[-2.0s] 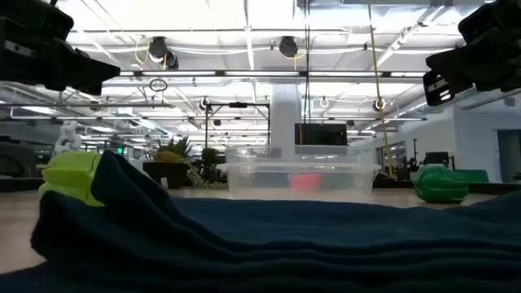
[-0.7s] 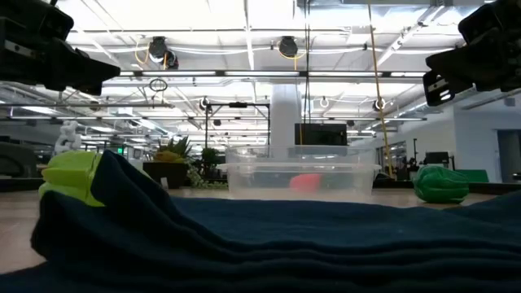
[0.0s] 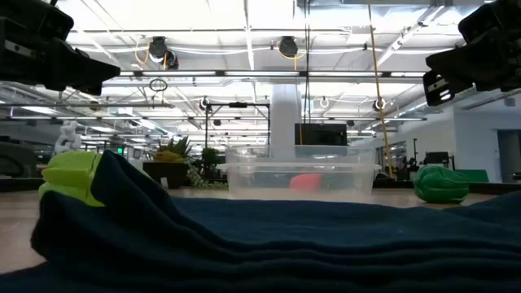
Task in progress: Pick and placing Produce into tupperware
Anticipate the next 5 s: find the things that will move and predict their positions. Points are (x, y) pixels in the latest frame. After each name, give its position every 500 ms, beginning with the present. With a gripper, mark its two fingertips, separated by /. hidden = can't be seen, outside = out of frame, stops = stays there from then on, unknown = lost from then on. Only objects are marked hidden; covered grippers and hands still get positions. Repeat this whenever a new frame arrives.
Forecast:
robot's left gripper: (117, 71)/(117, 71) (117, 70)/(117, 70) (118, 64)/(118, 64) (117, 66)/(117, 66) (113, 64)/(113, 64) (112, 62)/(112, 62) stops
robot's right gripper: (429, 70)/(429, 70) (427, 56)/(427, 56) (426, 49)/(426, 49) (420, 57)/(420, 57) (437, 53)/(437, 53) (435, 54)/(435, 54) (434, 46)/(434, 46) (414, 5)/(414, 5) outside (390, 21)/(390, 22) (397, 34)/(397, 34)

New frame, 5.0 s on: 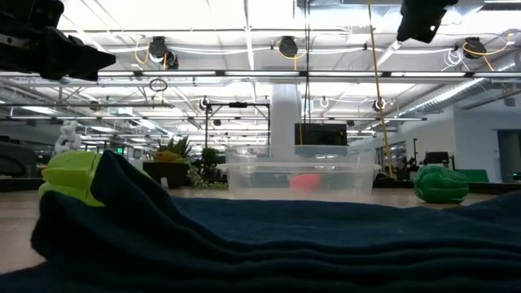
dark green bell pepper: (441, 184) (441, 184) (441, 184) (441, 184) (441, 184) (441, 184) (441, 184) (441, 184) (441, 184) (440, 183) (418, 144)
robot's right gripper: (397, 34)/(397, 34) (414, 68)/(414, 68) (424, 72)/(424, 72) (424, 69)/(420, 80) (419, 87)/(404, 103) (431, 122)/(414, 131) (439, 148)/(424, 157) (440, 169)/(424, 175) (441, 183)/(425, 187) (438, 180)/(426, 184) (415, 142)/(405, 151)

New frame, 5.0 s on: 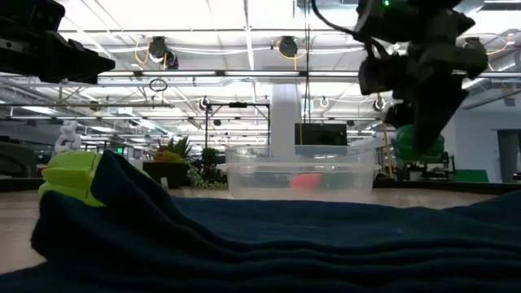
dark green bell pepper: (418, 144) (410, 93) (407, 77) (396, 66) (354, 76) (314, 100) (304, 130) (302, 151) (302, 164) (303, 169) (303, 170)
robot's right gripper: (415, 142)/(405, 151) (407, 92)/(398, 106) (403, 61)/(392, 79) (393, 68)/(382, 84) (359, 82)/(350, 97) (318, 104)/(308, 116) (310, 140)/(296, 146) (311, 153)/(298, 156) (310, 173)/(299, 174) stops

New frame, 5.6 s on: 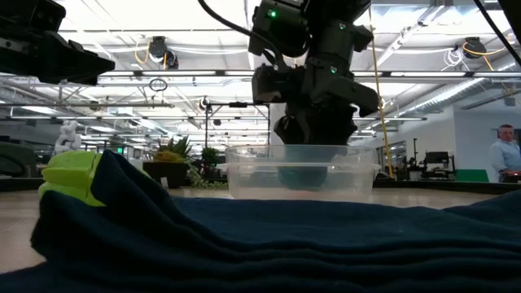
robot's right gripper: (311, 177)/(299, 177) (314, 184)/(303, 183) (314, 184)/(302, 185) (312, 177)/(300, 179) (308, 143)/(298, 148) (306, 131)/(299, 134) (307, 125)/(307, 125) (301, 20)/(301, 20) (352, 2)/(352, 2) (388, 41)/(387, 41) (394, 47)/(394, 47)

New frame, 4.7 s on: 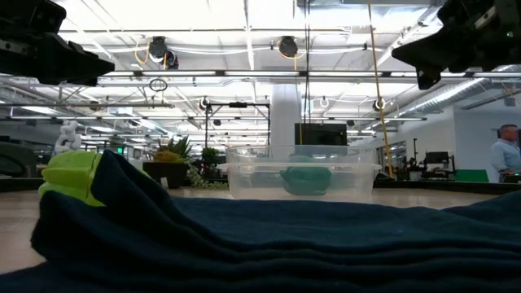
robot's left gripper: (112, 67)/(112, 67) (109, 65)/(109, 65) (116, 32)/(116, 31) (145, 39)/(145, 39) outside (144, 12)/(144, 12) (63, 59)/(59, 50) (99, 109)/(89, 50) (145, 124)/(141, 81) (118, 183)/(100, 163) (114, 189)/(93, 171)
robot's right gripper: (393, 46)/(393, 46) (394, 52)/(394, 52) (394, 52)/(394, 52) (394, 57)/(394, 57) (397, 50)/(397, 50) (398, 61)/(398, 61) (400, 70)/(400, 70) (404, 67)/(404, 67) stops

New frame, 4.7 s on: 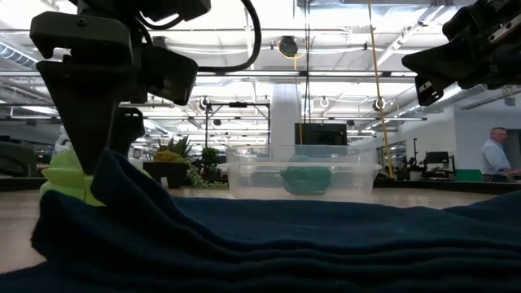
robot's left gripper: (116, 189)/(96, 171) (117, 192)/(96, 172) (109, 219)/(80, 207) (108, 219)/(88, 215) (111, 206)/(81, 199) (131, 152)/(122, 141) (111, 147)/(87, 115) (124, 163)/(93, 141) (126, 187)/(88, 174) (119, 208)/(68, 210) (113, 209)/(64, 211)

